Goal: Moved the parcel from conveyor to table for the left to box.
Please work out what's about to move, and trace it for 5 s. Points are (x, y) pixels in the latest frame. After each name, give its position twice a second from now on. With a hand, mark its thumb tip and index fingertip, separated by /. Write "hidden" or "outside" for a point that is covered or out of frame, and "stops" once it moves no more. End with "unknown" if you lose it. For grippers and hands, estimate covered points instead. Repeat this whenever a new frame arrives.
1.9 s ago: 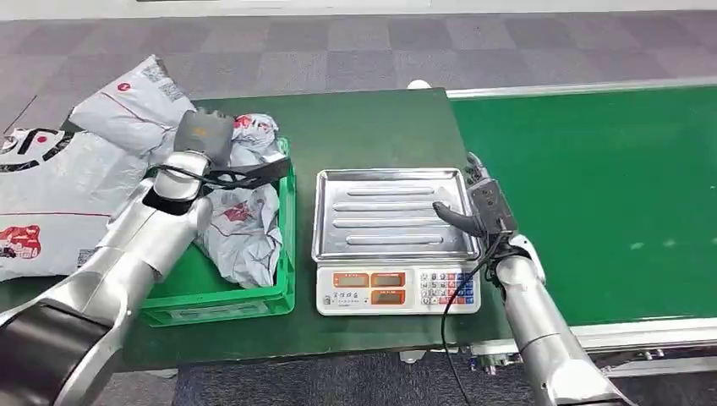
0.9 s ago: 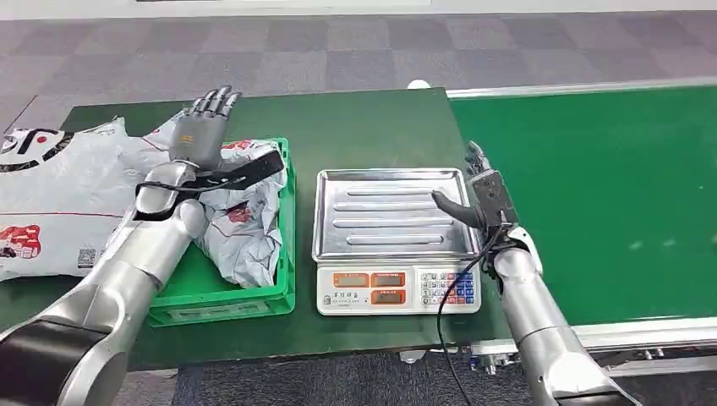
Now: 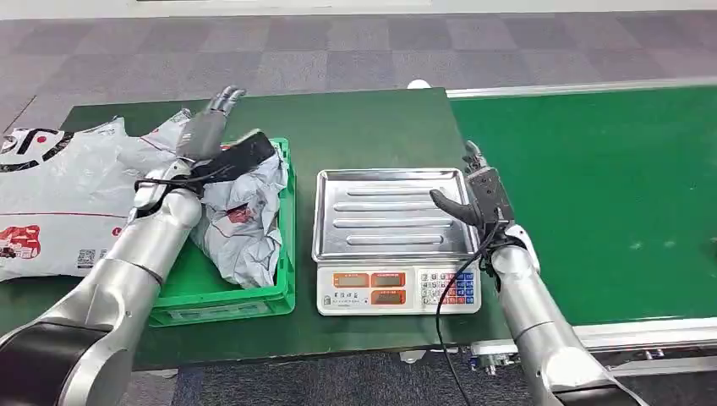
white plastic mailer parcel with red logo: hidden hidden (714, 253) (711, 253) (708, 253) (706, 254) (704, 255) (702, 256) (700, 256) (696, 257) (694, 257)
left robot hand: (253, 135)/(244, 91) (313, 167)/(281, 104) (314, 176)/(274, 117) (307, 200)/(268, 147) (309, 210)/(269, 158) (321, 213)/(282, 157) (333, 216)/(296, 155) (344, 219)/(311, 154) (348, 225)/(315, 162) (351, 229)/(320, 169) (353, 231)/(322, 171)
right robot hand: (430, 191)/(469, 141) (392, 181)/(431, 130) (397, 186)/(439, 136) (387, 214)/(430, 160) (391, 218)/(437, 162) (391, 219)/(437, 163) (390, 220)/(436, 164) stops

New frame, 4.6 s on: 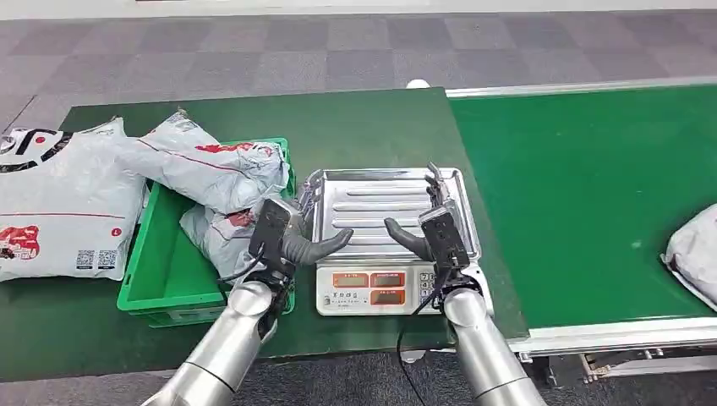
white plastic mailer parcel with red logo: (696, 257) (694, 257) (691, 258) (688, 259) (686, 260) (684, 260) (681, 260) (678, 261) (675, 261) (671, 260) (667, 258)
left robot hand: (352, 230)/(322, 170) (353, 231)/(323, 172) (354, 232)/(324, 173) (354, 234)/(324, 173) (352, 235)/(323, 173) (351, 236)/(322, 174) (346, 238)/(313, 178) (339, 243)/(303, 183) (336, 241)/(301, 180) (333, 239)/(297, 179) (329, 241)/(294, 182)
right robot hand: (385, 219)/(430, 164) (385, 219)/(430, 164) (385, 219)/(430, 164) (387, 220)/(432, 165) (397, 223)/(443, 168) (407, 225)/(453, 171) (465, 232)/(516, 187) (544, 256)/(592, 207) (582, 267)/(629, 226) (615, 270)/(660, 259) (624, 277)/(668, 263)

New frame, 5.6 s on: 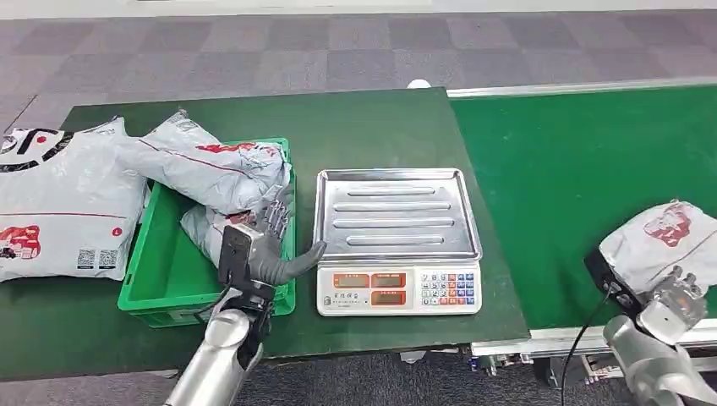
white plastic mailer parcel with red logo: (662, 256) (657, 257) (653, 257) (648, 256) (640, 254) (632, 252) (625, 243) (592, 192) (553, 156) (501, 135) (395, 176)
right robot hand: (634, 286)/(678, 267) (633, 288)/(679, 269) (632, 288)/(680, 275) (624, 284)/(669, 282) (613, 278)/(654, 280) (601, 273)/(639, 270) (584, 256)/(618, 249) (573, 218)/(603, 210) (543, 200)/(570, 184) (503, 192)/(526, 169) (426, 229)/(436, 202)

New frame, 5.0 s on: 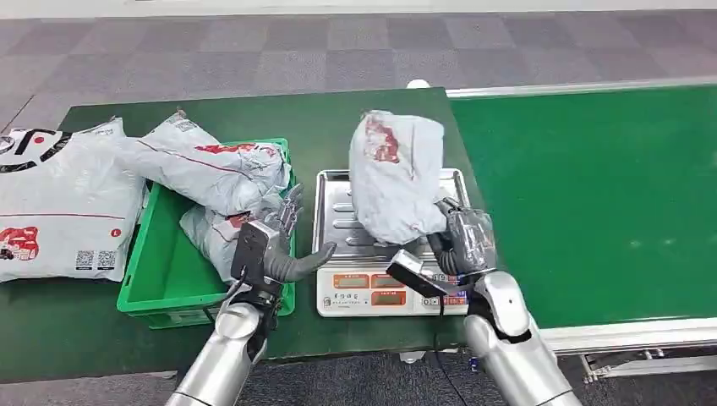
white plastic mailer parcel with red logo: (395, 176) (369, 203) (364, 214) (367, 215) (376, 210) (384, 205) (384, 205) (384, 205) (384, 206) (384, 210) (381, 213)
left robot hand: (335, 243)/(300, 184) (334, 239)/(300, 181) (333, 240)/(298, 184) (329, 235)/(304, 189) (323, 225)/(315, 196) (323, 217)/(329, 201) (343, 221)/(352, 194) (363, 225)/(376, 187) (381, 233)/(398, 189) (395, 260)/(411, 228) (400, 270)/(414, 243)
right robot hand: (426, 229)/(436, 202) (404, 258)/(412, 226) (395, 268)/(406, 216) (409, 259)/(431, 199) (440, 240)/(475, 184) (463, 223)/(510, 171) (462, 217)/(506, 164) (460, 211)/(503, 156) (452, 205)/(494, 148) (423, 200)/(464, 136) (410, 197)/(451, 130)

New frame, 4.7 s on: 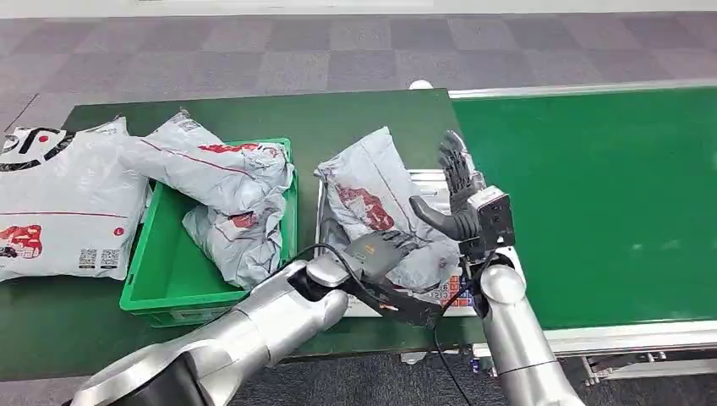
white plastic mailer parcel with red logo: (384, 212) (379, 214) (378, 205) (382, 169) (375, 160) (264, 163) (237, 191) (224, 199) (216, 204) (211, 207) (225, 217)
long white mailer parcel with red stripe: (201, 164) (201, 164) (201, 164) (201, 164) (201, 164) (192, 164) (183, 159) stops
left robot hand: (401, 271)/(416, 243) (399, 269)/(414, 243) (413, 249)/(426, 219) (444, 218)/(457, 165) (447, 229)/(460, 149) (297, 164)/(280, 113) (222, 206)/(210, 178) (204, 219)/(190, 194) (190, 224)/(169, 190) (178, 224)/(146, 172) (205, 228)/(168, 160)
right robot hand: (411, 199)/(451, 131) (410, 196)/(451, 128) (412, 199)/(454, 129) (423, 208)/(465, 134) (422, 213)/(463, 136) (440, 214)/(491, 150) (482, 240)/(537, 187) (486, 243)/(541, 191) (484, 242)/(539, 190) (478, 238)/(532, 186) (464, 230)/(512, 178)

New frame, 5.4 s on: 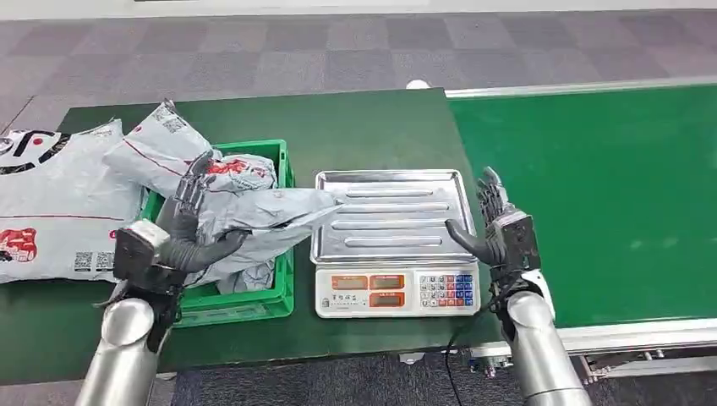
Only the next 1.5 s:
white plastic mailer parcel with red logo: (247, 228) (254, 228) (262, 228) (267, 228)
left robot hand: (248, 232)/(211, 153) (279, 196)/(246, 128) (310, 160)/(280, 104) (328, 138)/(301, 90)
right robot hand: (447, 221)/(488, 168) (420, 208)/(458, 156) (393, 194)/(428, 144) (376, 186)/(410, 137)

